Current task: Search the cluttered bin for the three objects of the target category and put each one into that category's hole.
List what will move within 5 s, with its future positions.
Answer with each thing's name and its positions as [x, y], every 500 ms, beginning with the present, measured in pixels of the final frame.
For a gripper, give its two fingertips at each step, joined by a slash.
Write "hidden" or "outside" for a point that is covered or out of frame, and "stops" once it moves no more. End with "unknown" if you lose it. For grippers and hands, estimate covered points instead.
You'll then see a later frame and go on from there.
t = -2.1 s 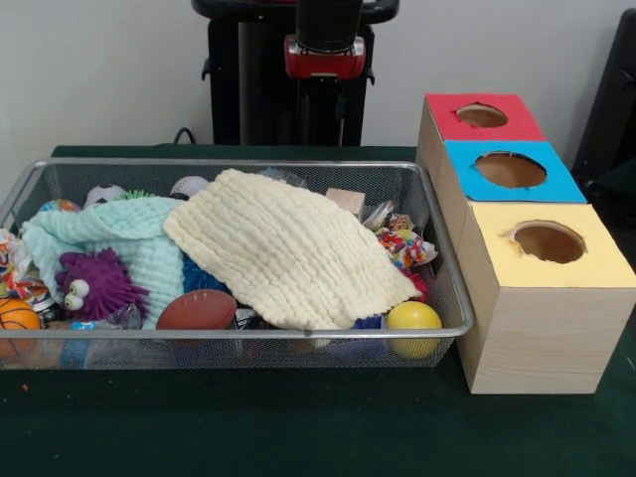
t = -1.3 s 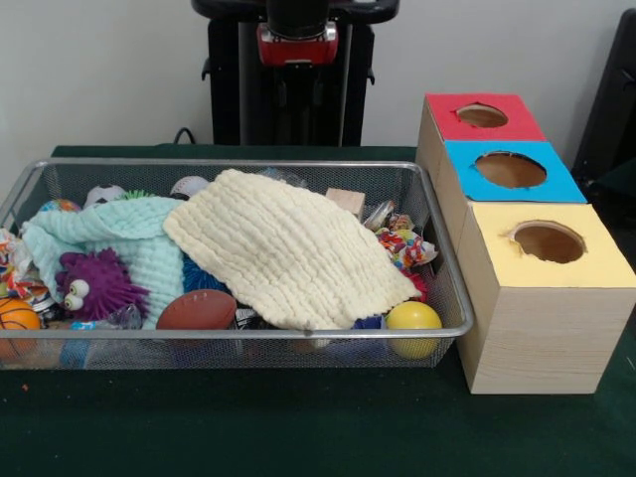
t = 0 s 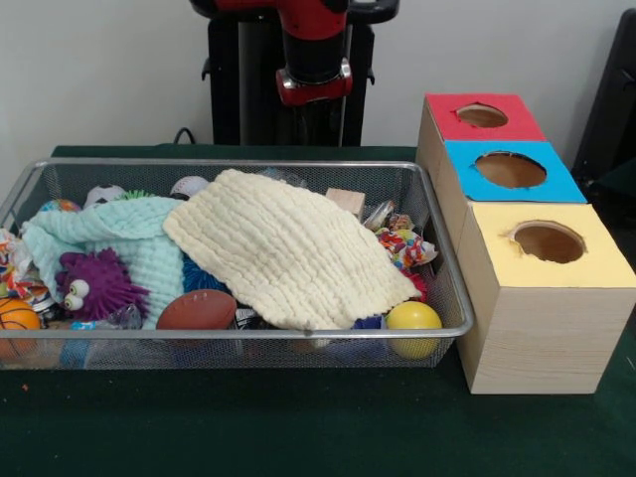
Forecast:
gripper: [329, 130]/[304, 136] [333, 131]/[309, 137] [332, 145]/[308, 151] [326, 160]/[302, 165] [307, 162]/[282, 167] [300, 161]/[275, 165] [303, 162]/[278, 166] [301, 168]/[277, 172] [301, 168]/[276, 172] [297, 168]/[272, 172] [294, 167]/[270, 172]

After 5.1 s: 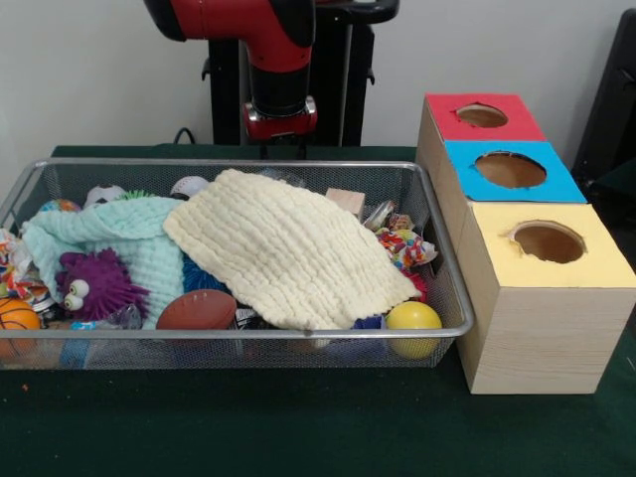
gripper: [294, 167]/[270, 172] [294, 166]/[269, 171] [294, 166]/[270, 171] [289, 162]/[264, 166] [275, 164]/[275, 164] stops

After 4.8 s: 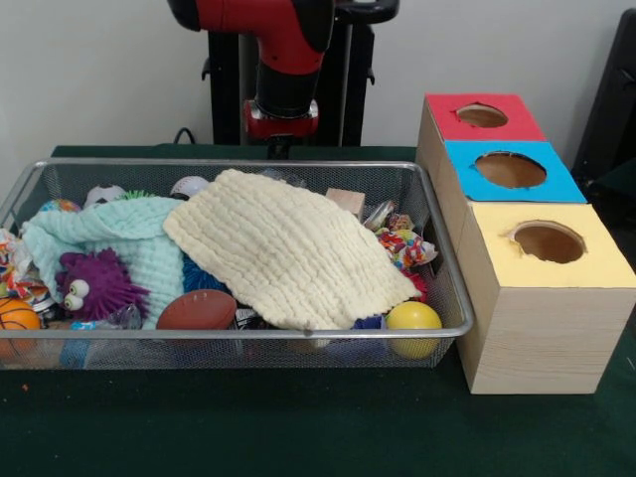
crumpled clear plastic bottle: [281, 183] [280, 185] [280, 186] [280, 186] [280, 186] [286, 187] [297, 183] stops
gripper: [274, 169]/[274, 169] [270, 168]/[270, 168] [262, 167]/[262, 167] [260, 167]/[260, 167] [258, 171]/[258, 171] [268, 173]/[268, 173] [296, 167]/[296, 167] [311, 167]/[311, 167] stops

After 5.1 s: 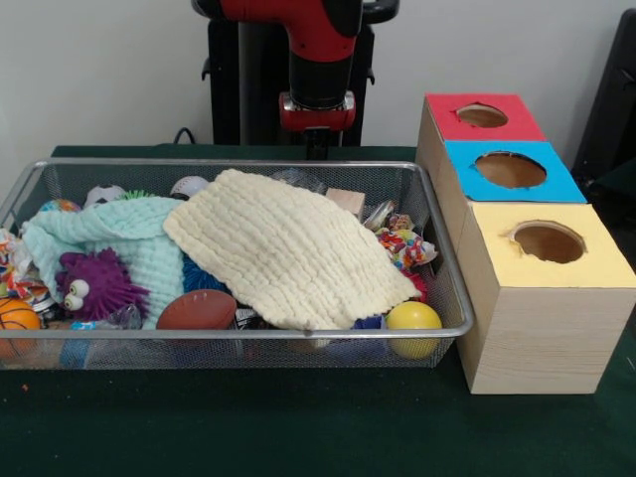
gripper: [314, 165]/[314, 165] [317, 165]/[317, 165] [320, 162]/[320, 162] [321, 159]/[321, 159] [320, 159]/[320, 159] [330, 158]/[312, 160] [336, 157]/[310, 159] [331, 157]/[305, 158] [307, 153]/[280, 154] [309, 152]/[283, 154] [317, 153]/[291, 156]

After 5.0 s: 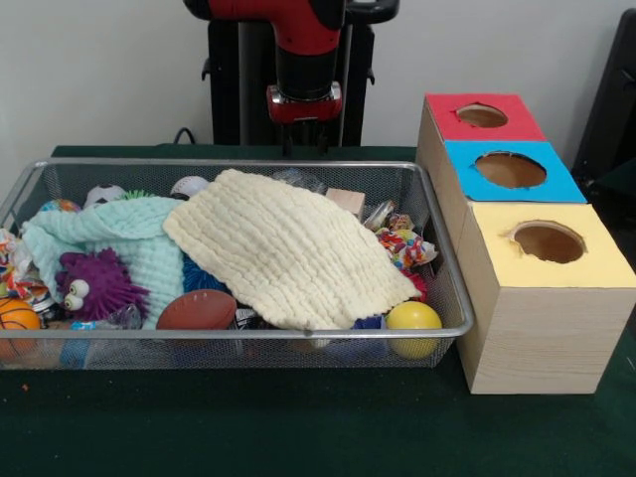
gripper: [317, 153]/[291, 156] [316, 154]/[291, 156] [312, 154]/[286, 156] [302, 156]/[275, 157] [297, 167]/[269, 167] [296, 168]/[269, 169] [310, 169]/[284, 170] [315, 169]/[289, 171] [315, 169]/[289, 170] [310, 168]/[292, 170] [300, 169]/[300, 169]

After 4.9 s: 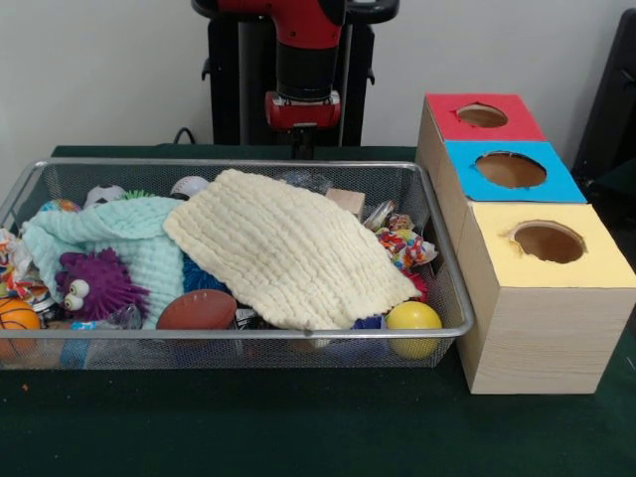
gripper: [300, 169]/[300, 169] [300, 169]/[300, 169] [300, 167]/[300, 167] [298, 163]/[298, 163] [298, 163]/[298, 163] [299, 163]/[299, 163] [301, 163]/[301, 163] [315, 162]/[290, 164] [324, 161]/[299, 164] [326, 163]/[301, 166] [322, 168]/[297, 170]

